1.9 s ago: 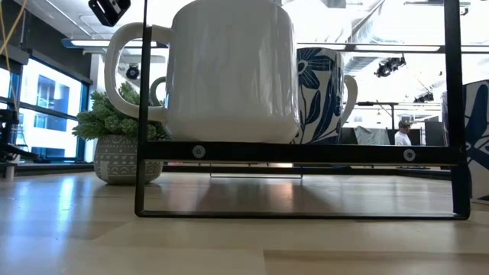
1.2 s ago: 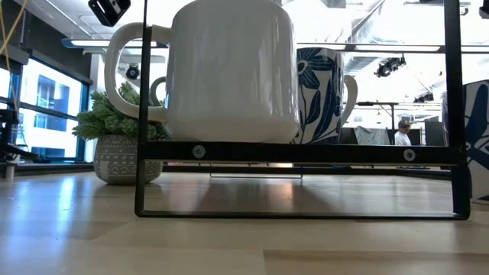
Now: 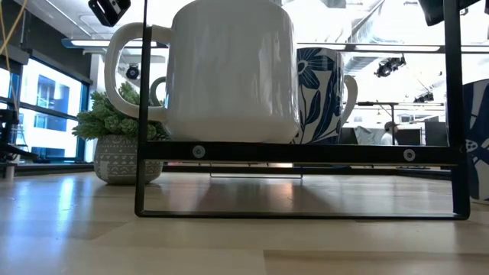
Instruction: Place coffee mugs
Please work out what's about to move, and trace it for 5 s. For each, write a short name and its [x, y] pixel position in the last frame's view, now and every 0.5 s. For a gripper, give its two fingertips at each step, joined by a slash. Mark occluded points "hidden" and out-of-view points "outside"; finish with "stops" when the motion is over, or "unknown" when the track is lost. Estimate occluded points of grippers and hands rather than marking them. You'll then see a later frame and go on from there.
white mug with large blue flowers: [487, 141] [487, 128] [456, 74] [423, 35] [399, 42] [400, 65] [376, 65] [366, 65] [361, 67] [355, 69] [357, 73]
right gripper: outside outside outside outside outside [437, 22]/[423, 21] [410, 25]/[397, 23] [407, 22]/[393, 21] [403, 21]/[390, 21] [400, 21]/[387, 21] [401, 31]/[387, 30]

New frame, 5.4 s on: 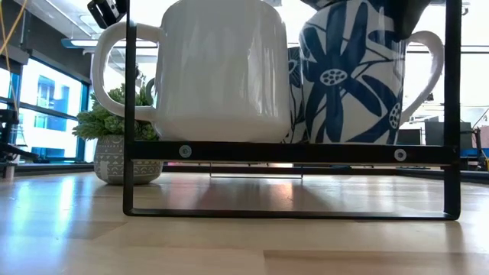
left gripper: outside outside outside outside outside outside [149, 58]/[109, 67] [162, 86]/[120, 88] [173, 86]/[143, 87] [186, 84]/[162, 85] [192, 83]/[174, 84]
right gripper: [402, 40]/[387, 38] [403, 39]/[374, 37] outside outside outside outside [382, 61]/[348, 60] [366, 68]/[329, 66] [356, 70]/[325, 68] [350, 70]/[326, 69] [346, 70]/[328, 69]

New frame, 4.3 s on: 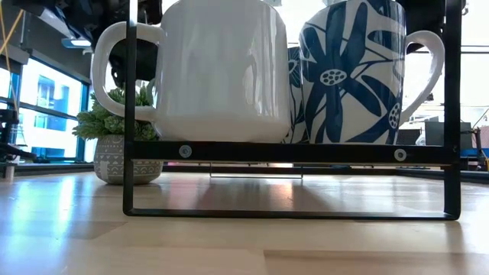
left gripper: [183, 84]/[157, 86] [190, 83]/[169, 85] [195, 82]/[180, 84] [195, 81]/[181, 82] [199, 82]/[186, 83] [204, 86]/[193, 88] [206, 88]/[194, 89] [206, 88]/[193, 89] [206, 88]/[192, 89] [205, 81]/[185, 82] [202, 69]/[176, 70]

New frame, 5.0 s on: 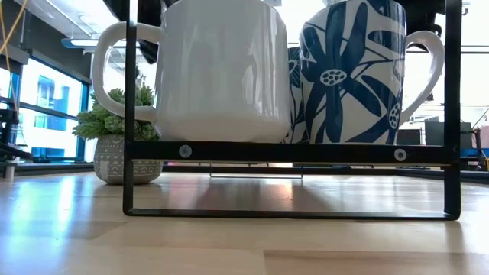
left gripper: [202, 69]/[176, 70] [187, 66]/[167, 68] [171, 64]/[158, 66] [155, 61]/[149, 63] [151, 64]/[146, 66] [106, 64]/[99, 66] [74, 57]/[67, 59] [84, 55]/[78, 58] stops
right gripper: [344, 69]/[325, 67] [335, 65]/[311, 63] [326, 62]/[298, 59] [317, 58]/[284, 55] [301, 58]/[270, 55] [289, 59]/[264, 57] [282, 62]/[264, 60] [279, 63]/[265, 61] [279, 63]/[265, 61] [279, 63]/[265, 61] [281, 58]/[264, 57]

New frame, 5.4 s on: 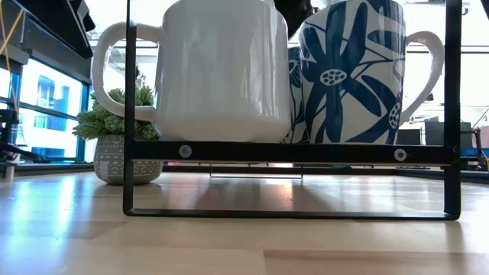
white mug with large blue flowers: [358, 76] [358, 76] [358, 76] [358, 76] [358, 76] [355, 75] [354, 74] [351, 73] [348, 71] stops
left gripper: [92, 56]/[86, 59] [87, 52]/[80, 55] [88, 51]/[81, 54] [89, 51]/[83, 54] [99, 50]/[92, 53] stops
right gripper: [289, 40]/[264, 38] outside outside outside [390, 33]/[362, 30] [380, 41]/[359, 38] [374, 42]/[359, 40] [372, 42]/[357, 40] [369, 41]/[351, 39] [367, 32]/[340, 31] [351, 21]/[325, 19]

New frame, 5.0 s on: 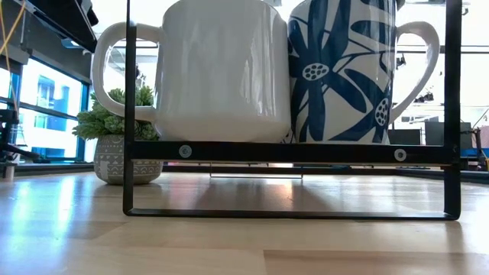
left gripper: [102, 51]/[95, 54] [101, 51]/[94, 54] [100, 52]/[93, 55] [100, 52]/[93, 56] [99, 53]/[92, 56] [95, 53]/[88, 56] [87, 52]/[81, 55] [84, 52]/[78, 55] [91, 49]/[84, 52] [115, 37]/[107, 40] outside
right gripper: [351, 21]/[325, 19] [340, 19]/[317, 18] [340, 19]/[319, 18] [340, 19]/[320, 18] [345, 15]/[321, 13] outside outside outside [393, 19]/[367, 15] outside outside

